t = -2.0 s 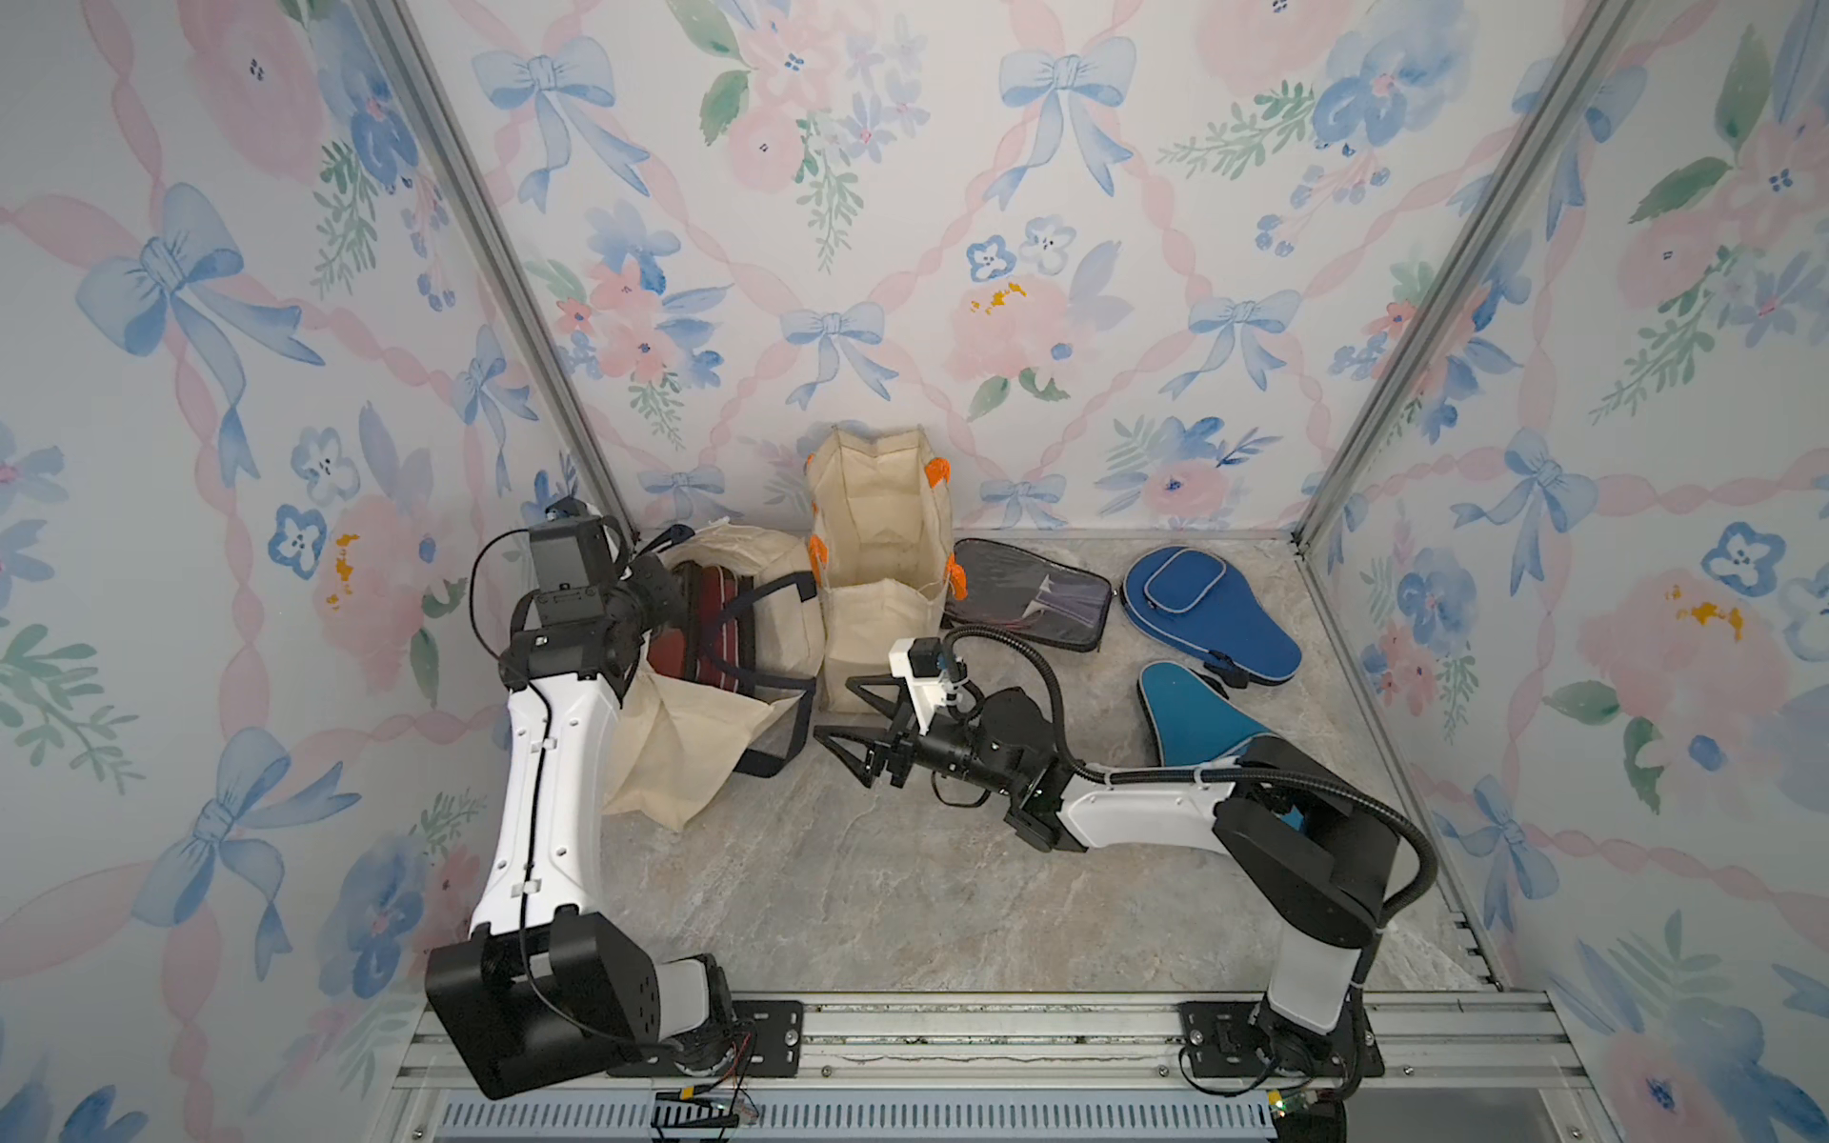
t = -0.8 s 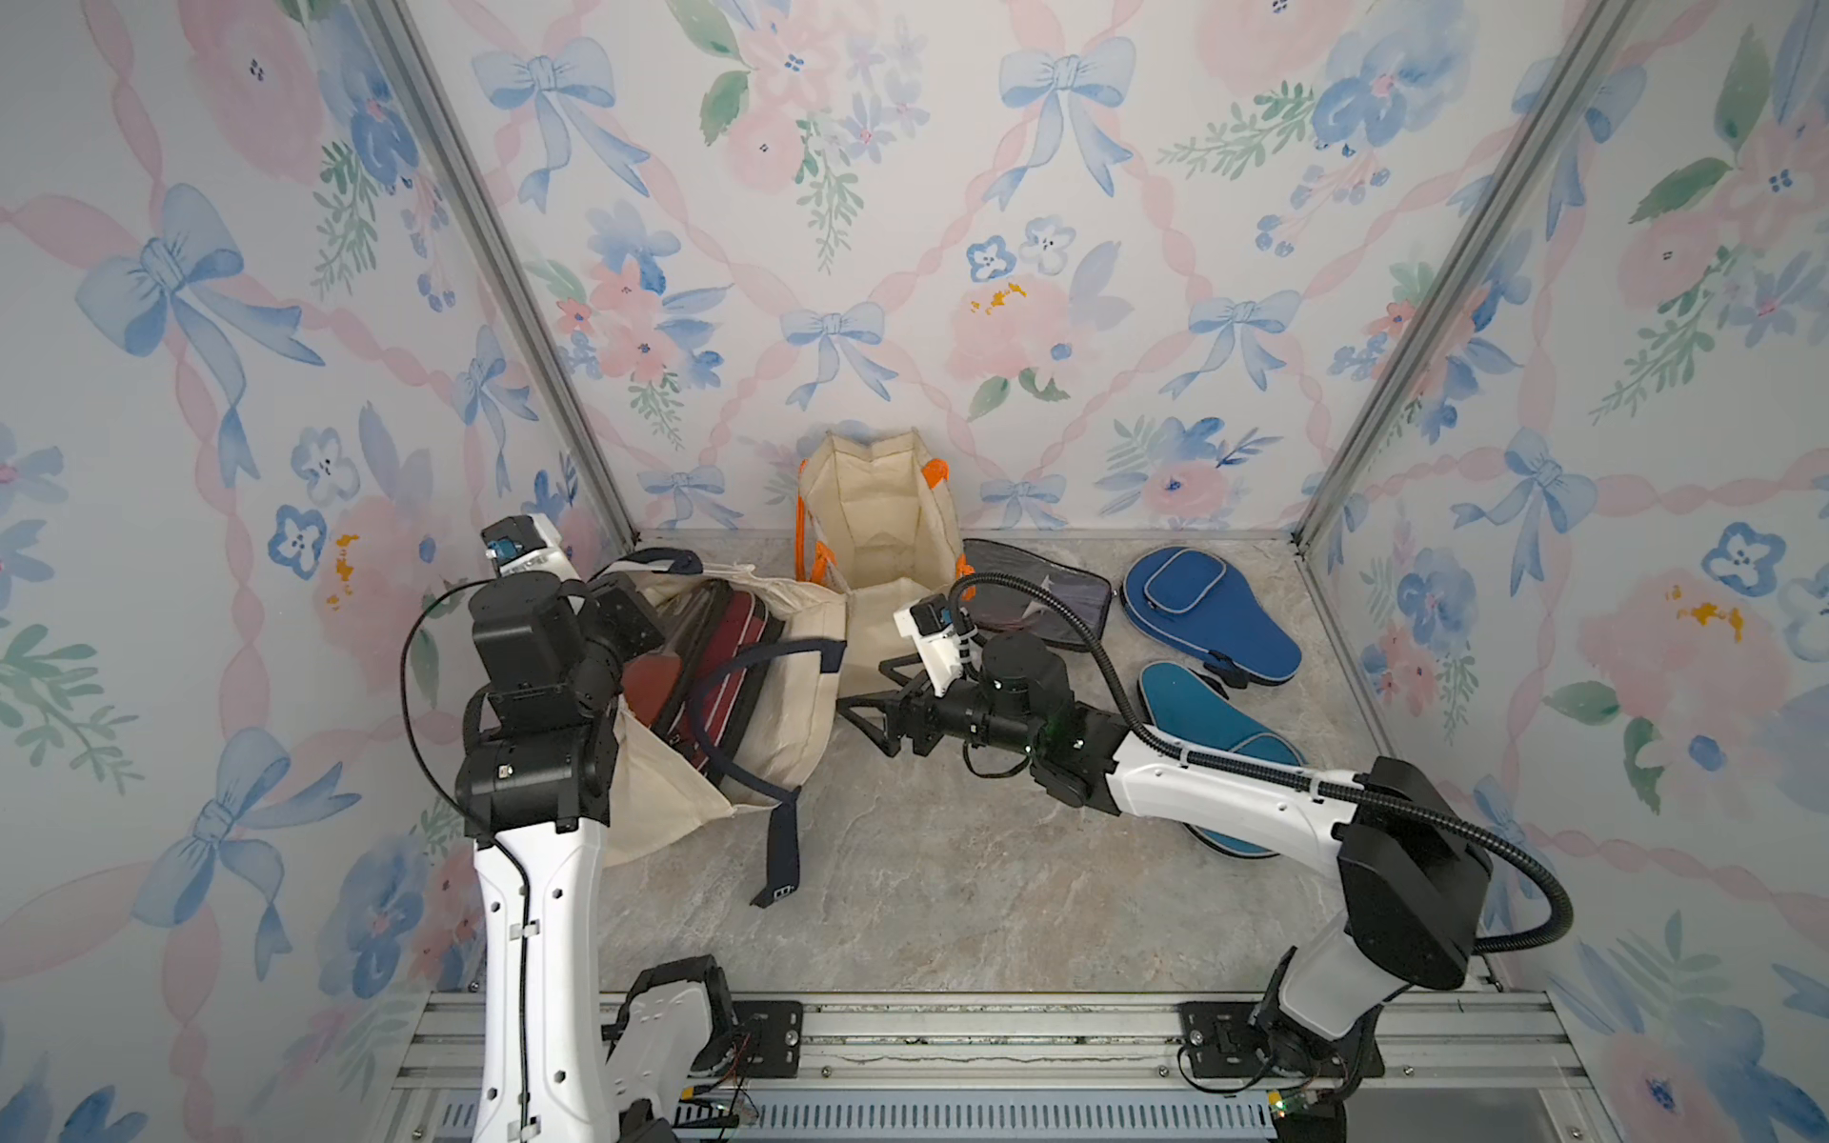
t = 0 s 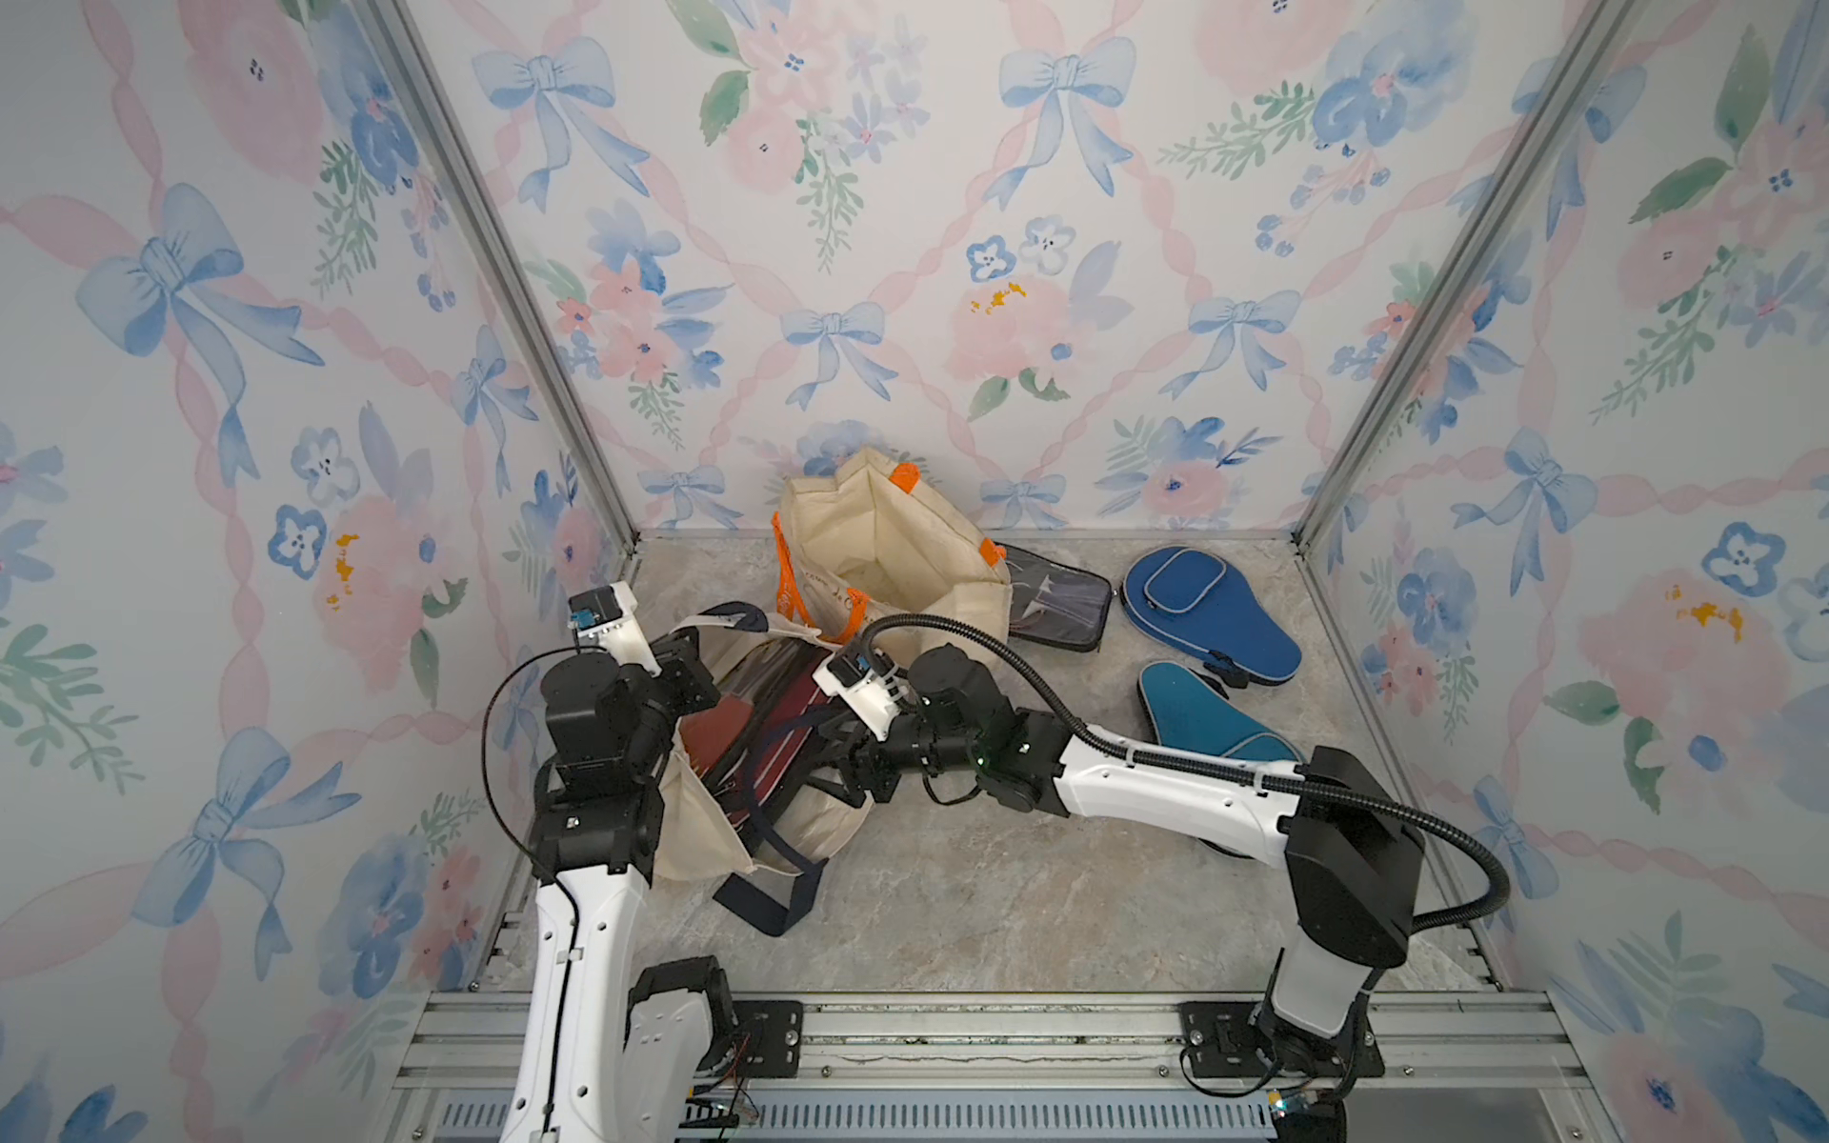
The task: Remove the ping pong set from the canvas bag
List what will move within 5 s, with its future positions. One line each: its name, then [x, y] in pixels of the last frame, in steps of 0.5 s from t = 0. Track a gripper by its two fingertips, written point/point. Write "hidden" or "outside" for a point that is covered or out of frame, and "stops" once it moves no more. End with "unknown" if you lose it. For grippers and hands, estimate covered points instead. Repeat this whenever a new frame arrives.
robot's left gripper: [690, 630]/[694, 629] [684, 628]/[688, 626] [682, 628]/[685, 626] [668, 628]/[671, 627] [655, 628]/[658, 626] [651, 626]/[654, 624] [637, 626]/[640, 624] [657, 616]/[659, 614] [667, 616]/[670, 614] stops
robot's right gripper: [794, 775]/[819, 735] [764, 840]/[787, 798] [740, 851]/[759, 813] [739, 836]/[744, 827] [789, 791]/[791, 787] [897, 811]/[937, 772] [946, 753]/[996, 721] [809, 743]/[858, 710] [753, 700]/[796, 704] [715, 699]/[752, 714] [715, 694]/[750, 714]

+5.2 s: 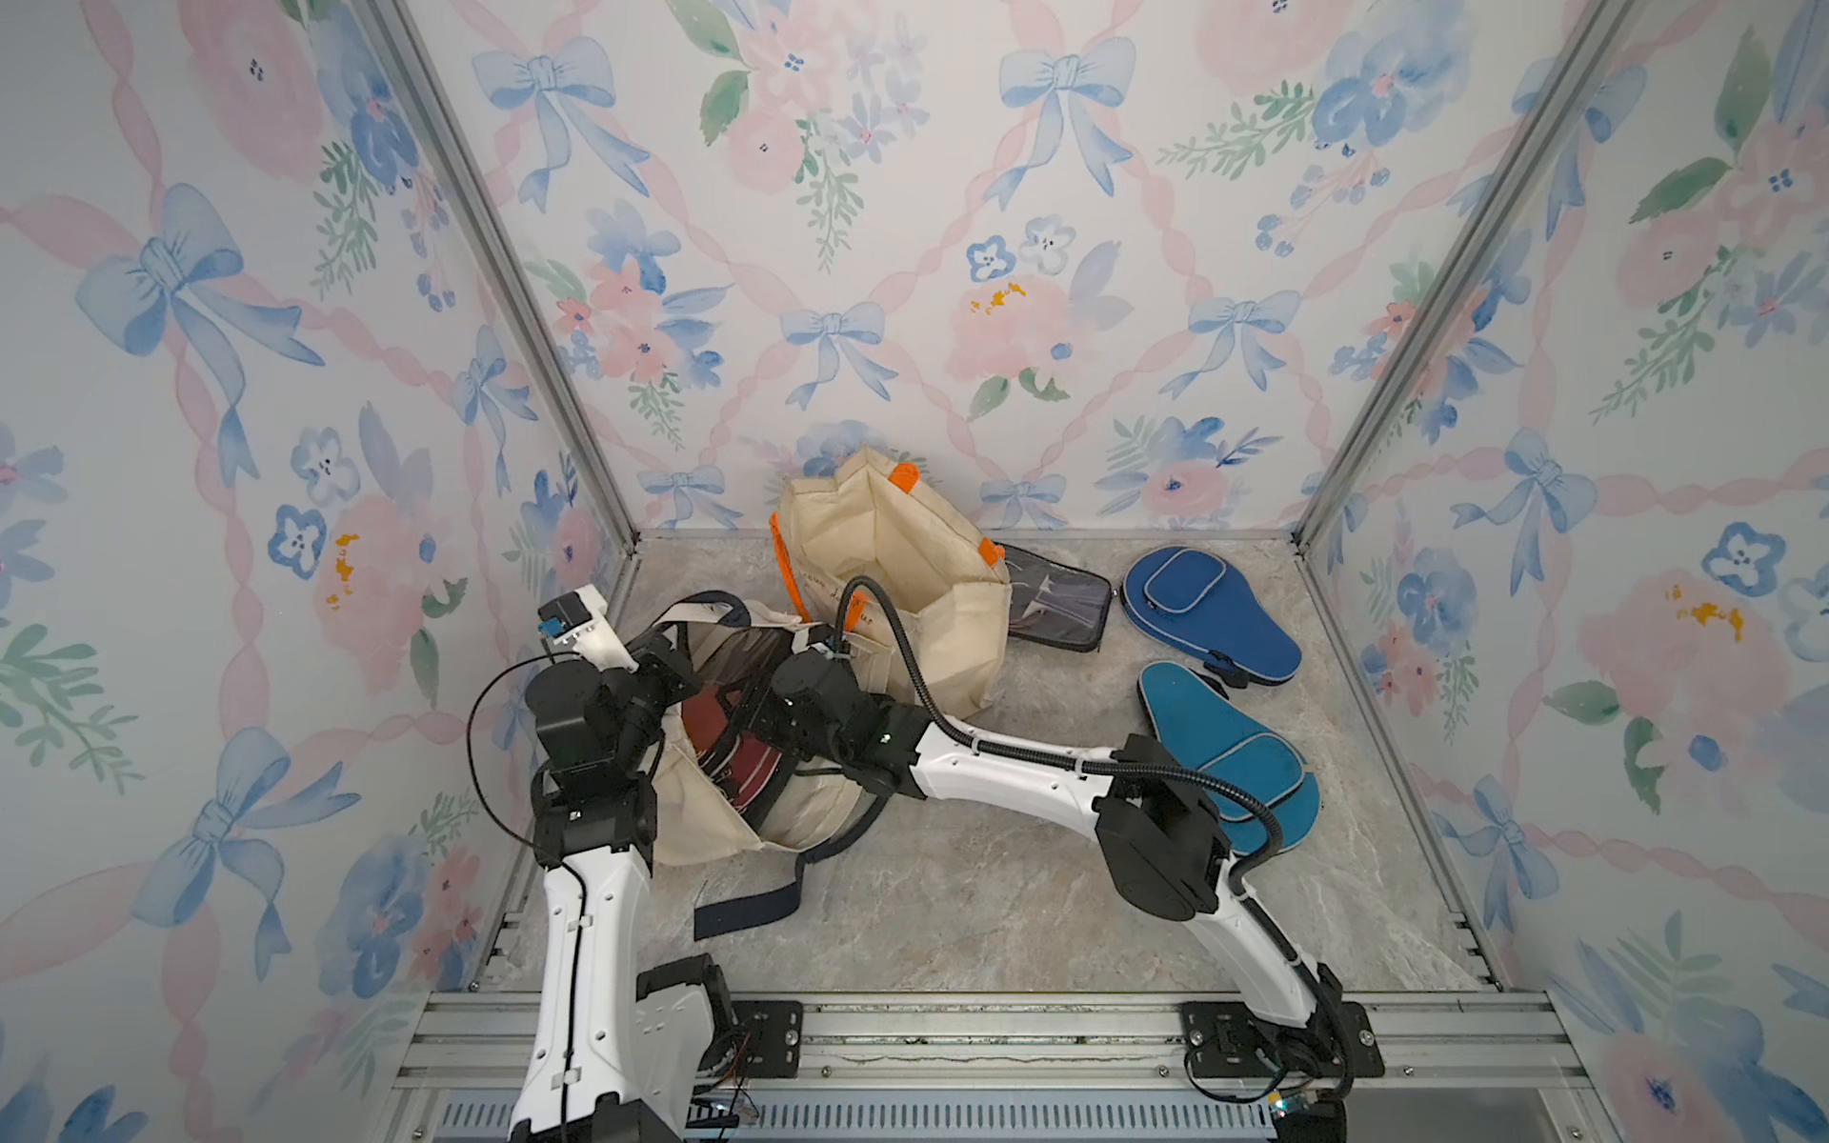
clear case with red paddle: [772, 726] [772, 726] [772, 726] [772, 726] [760, 721] [762, 716] [820, 704] [897, 689] [1012, 741] [1058, 772] [1050, 778]
robot's right gripper: [722, 691]/[757, 712] [723, 670]/[756, 693] [740, 668]/[756, 678] [756, 673]/[757, 674] [765, 671]/[766, 672] [781, 672]/[782, 673] [830, 676]/[831, 676] [938, 658]/[939, 657] [1057, 704]/[1058, 705] [1094, 726]/[1095, 727] [1087, 742]/[1087, 743]

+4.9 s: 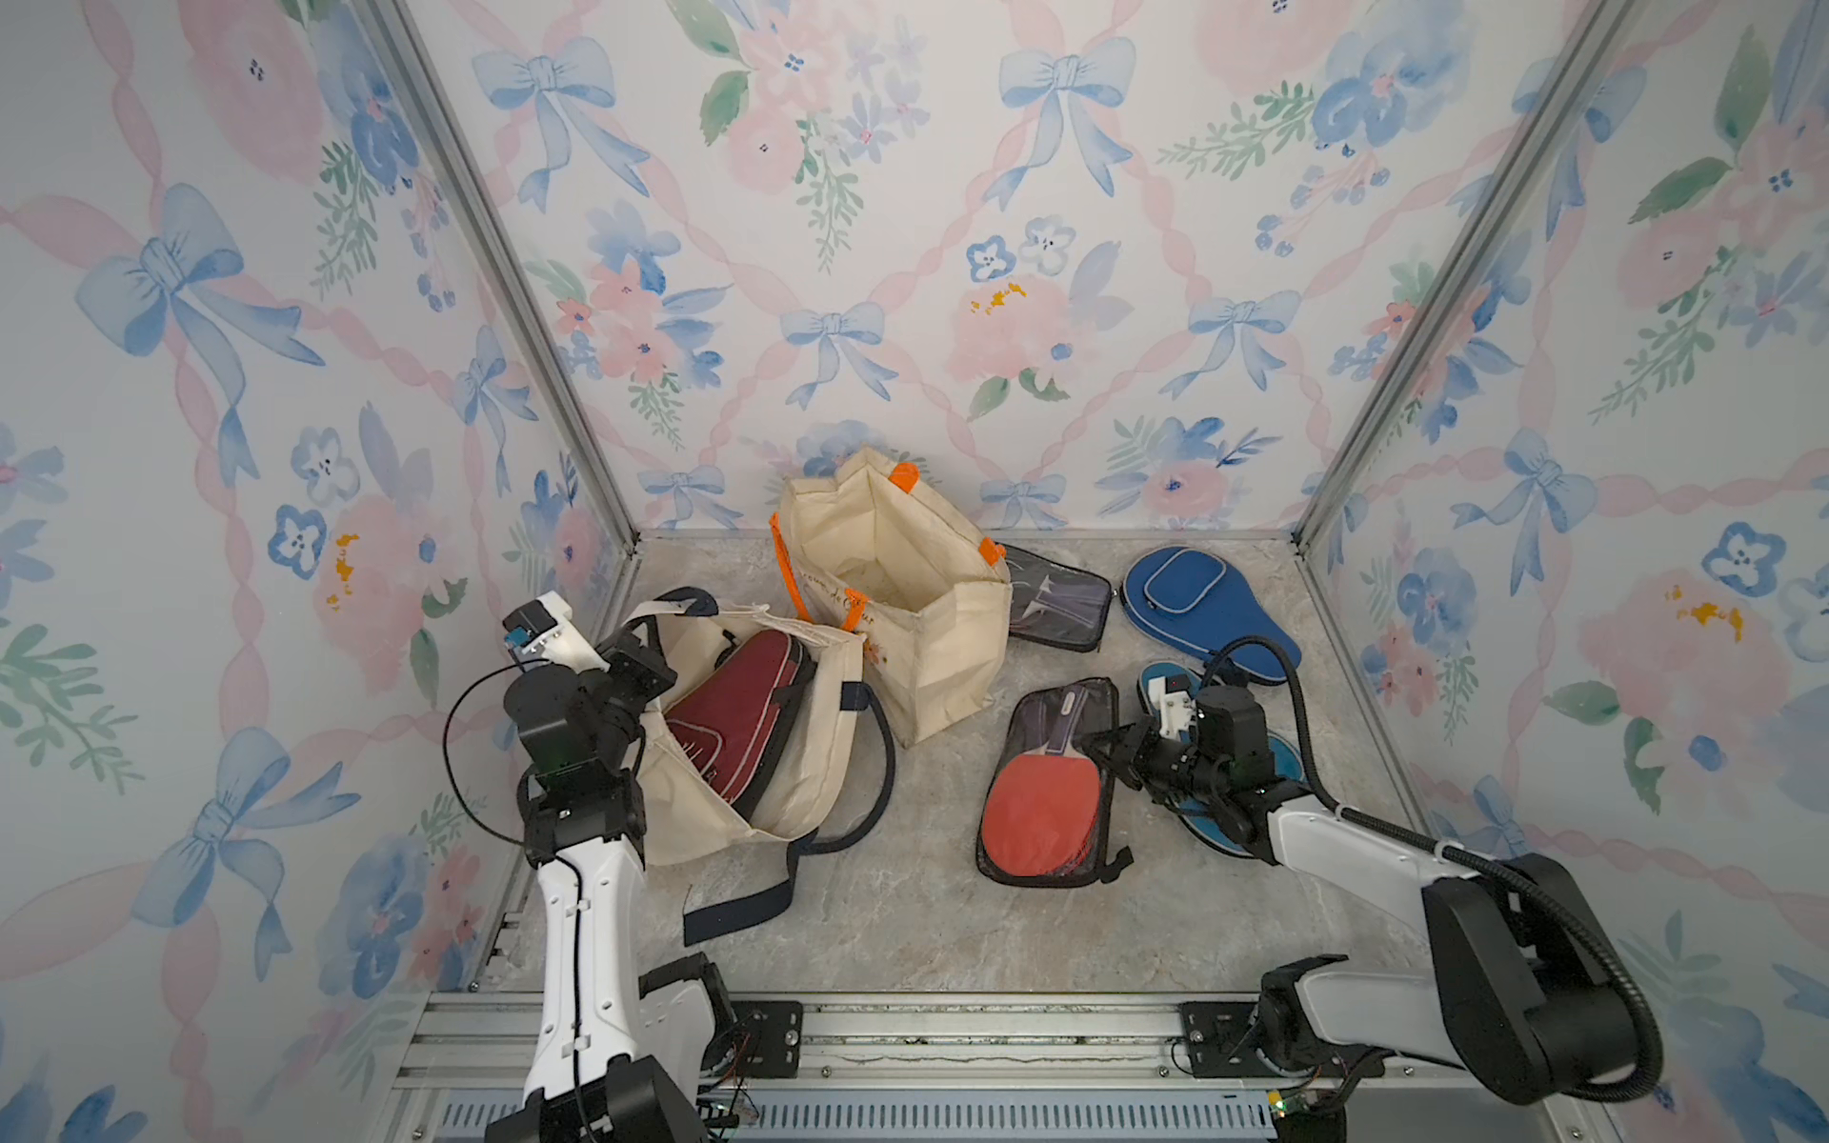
robot's right gripper: [1085, 742]/[1086, 743] [1096, 706]/[1102, 713] [1095, 703]/[1114, 721] [1076, 693]/[1118, 701] [1024, 707]/[1072, 693] [886, 660]/[931, 650] [803, 668]/[835, 685] [748, 705]/[782, 722] [737, 721]/[770, 738] [737, 735]/[772, 751] [724, 731]/[761, 746]

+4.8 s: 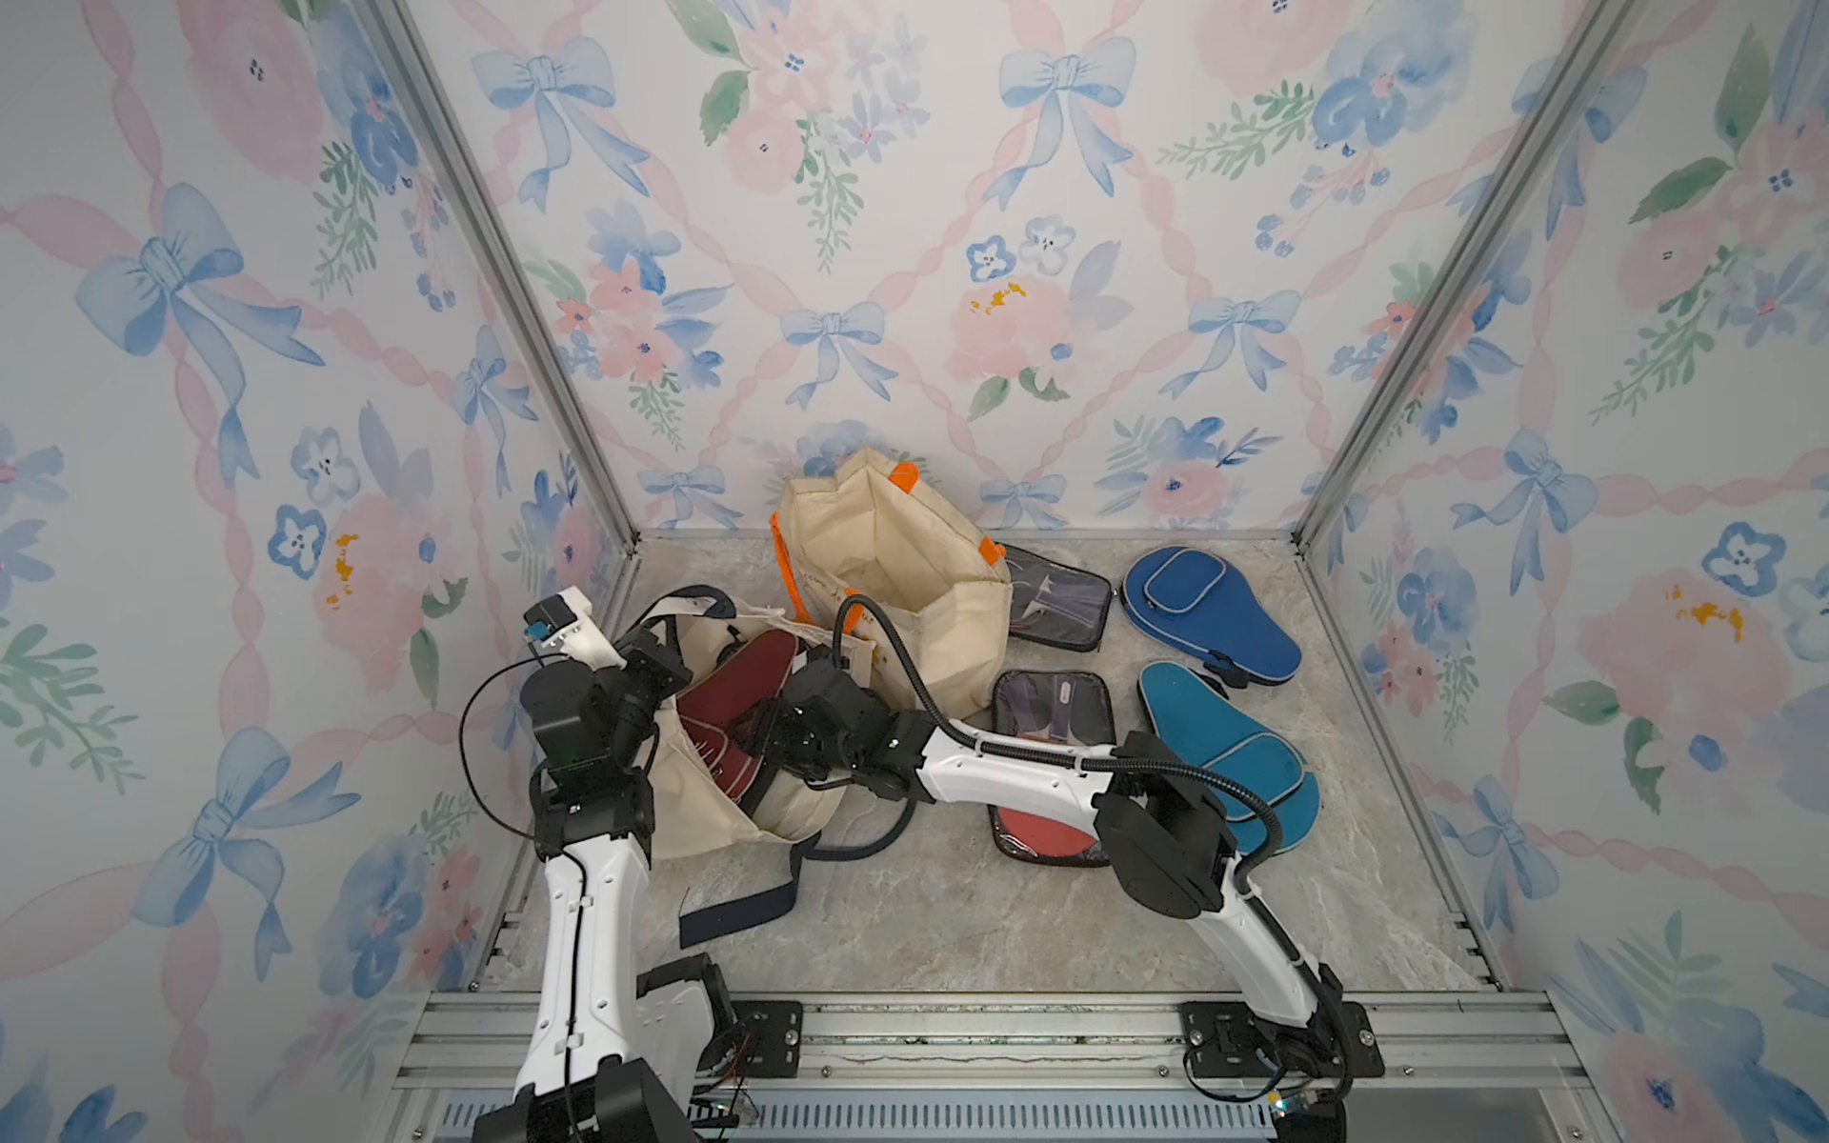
maroon paddle case: [737, 723] [737, 720] [737, 717] [737, 714] [737, 713] [743, 710] [759, 703] [805, 696] [901, 690] [997, 726] [976, 778]
robot's right gripper: [727, 731]/[763, 747] [730, 729]/[767, 745] [731, 710]/[766, 727] [728, 700]/[760, 716] [733, 701]/[750, 709] [746, 701]/[758, 703] [778, 694]/[788, 693] [831, 684]/[839, 682] [931, 679]/[938, 679] [1023, 715]/[1029, 715] [1010, 764]/[1015, 766]

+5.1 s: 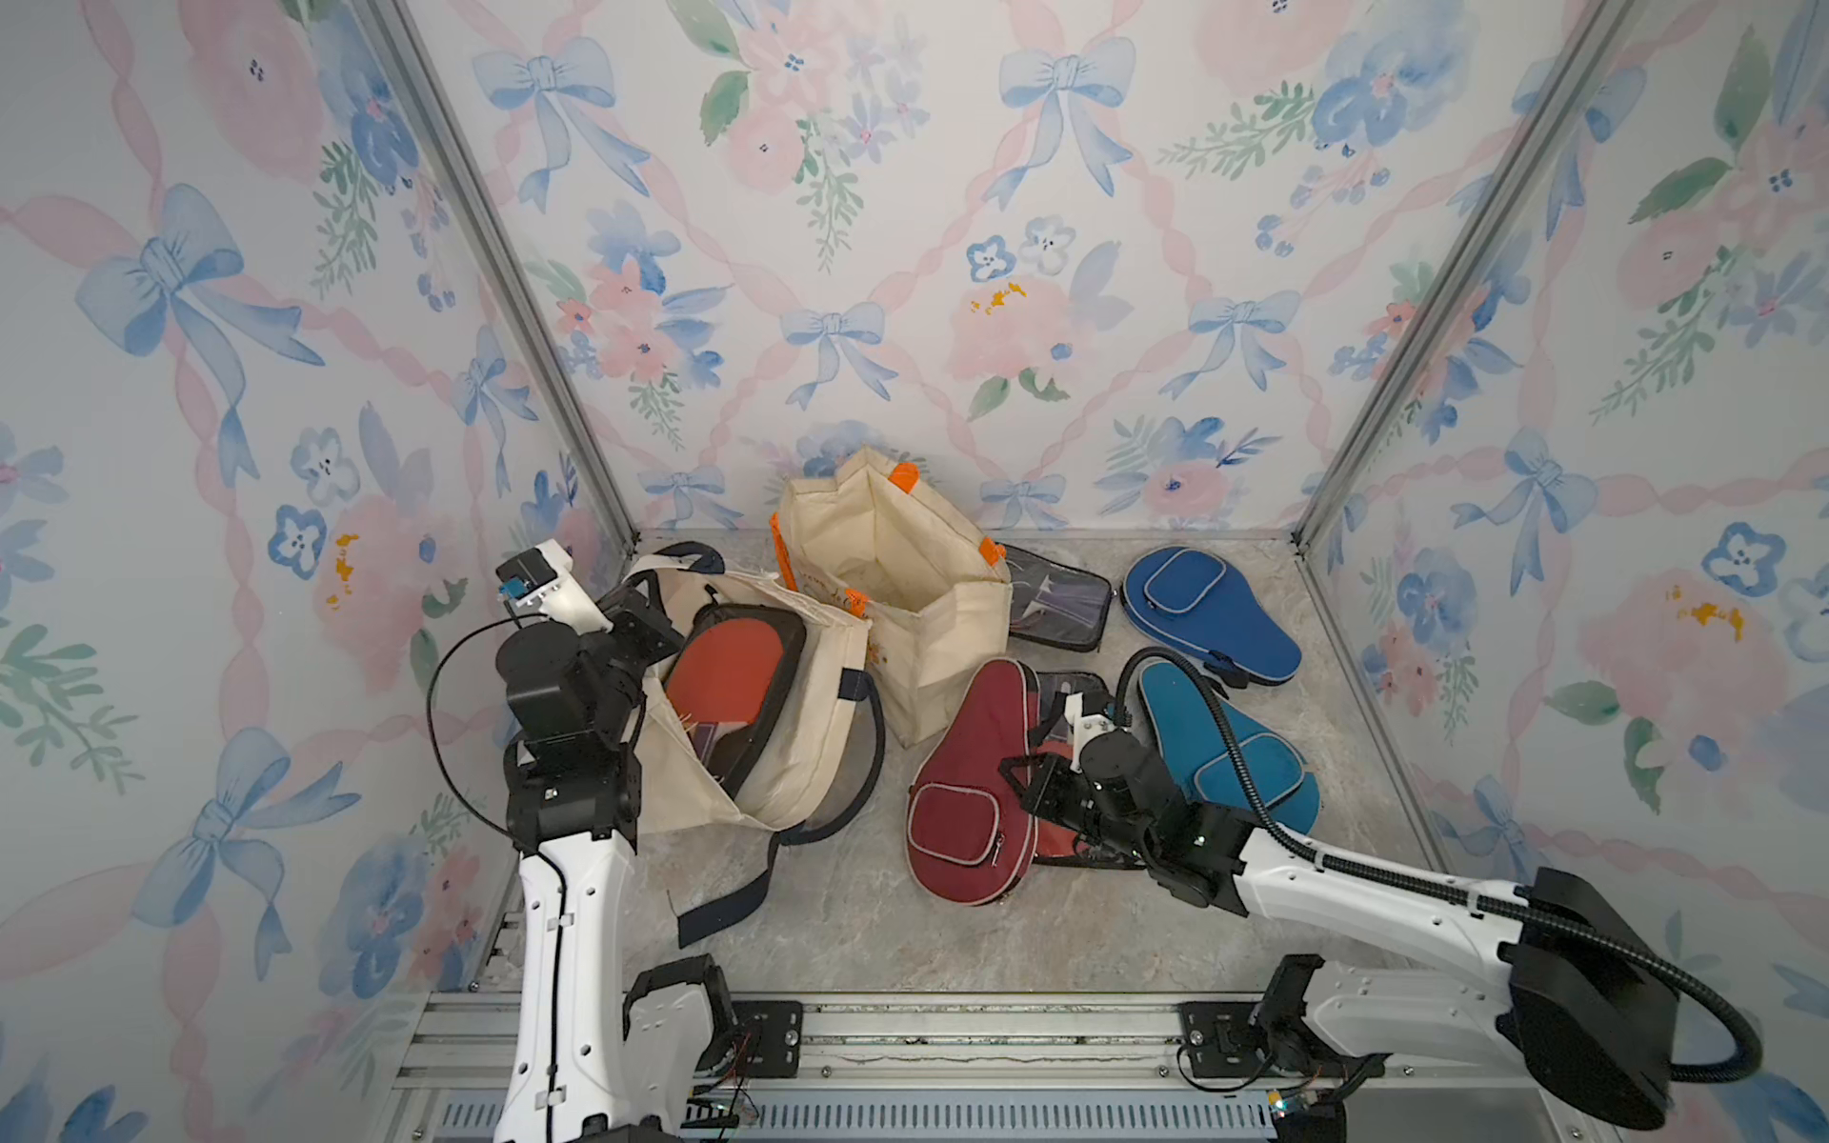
maroon paddle case: [972, 789] [909, 837] [892, 846] stops
robot's right gripper: [1004, 768]/[1010, 771] [951, 811]/[955, 816] [937, 814]/[948, 825] [936, 794]/[971, 825] [934, 734]/[992, 747] [841, 736]/[900, 712] [746, 723]/[801, 698] [735, 718]/[786, 727] [736, 698]/[786, 721] stops

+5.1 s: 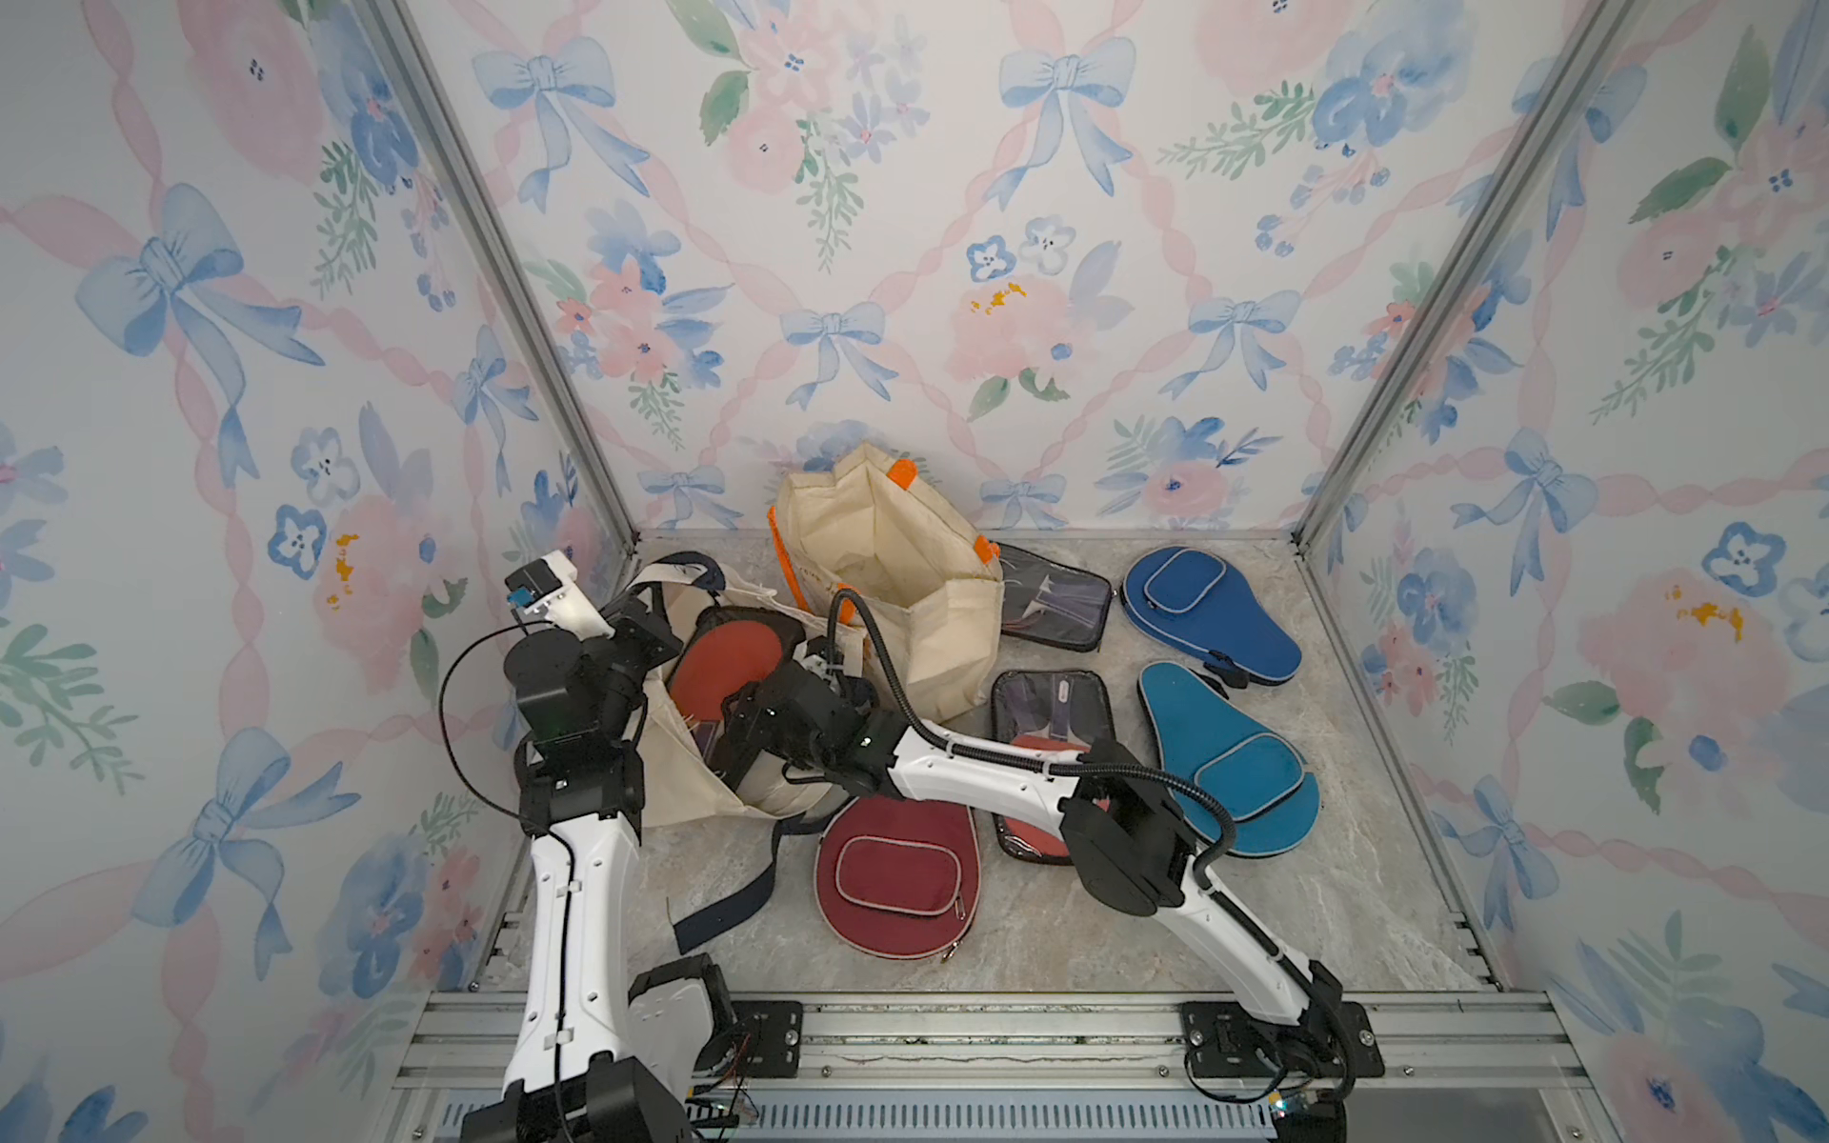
canvas bag with navy straps: [737, 706] [737, 699] [735, 694] [730, 690] [720, 681] [704, 674] [696, 686] [697, 687] [699, 684] [651, 642] [665, 622]
black-edged case with red paddle: [726, 700] [719, 691] [716, 683] [716, 676] [733, 666] [787, 653] [862, 647] [868, 654] [856, 664] [839, 658] [838, 655]
robot's left gripper: [653, 581]/[655, 580] [652, 574]/[655, 573] [651, 571]/[654, 569] [635, 569]/[638, 567] [614, 569]/[617, 568] [590, 576]/[593, 574] [581, 584]/[583, 581] [580, 585]/[583, 583] [585, 581]/[588, 579] [595, 557]/[598, 555] [608, 526]/[611, 524]
robot's right gripper: [726, 702]/[775, 724] [704, 681]/[748, 697] [716, 678]/[728, 682] [728, 676]/[737, 676] [749, 669]/[757, 668] [812, 654]/[821, 652] [890, 650]/[898, 647] [913, 685]/[923, 682] [887, 688]/[897, 684] [865, 680]/[875, 676] [860, 669]/[870, 666]

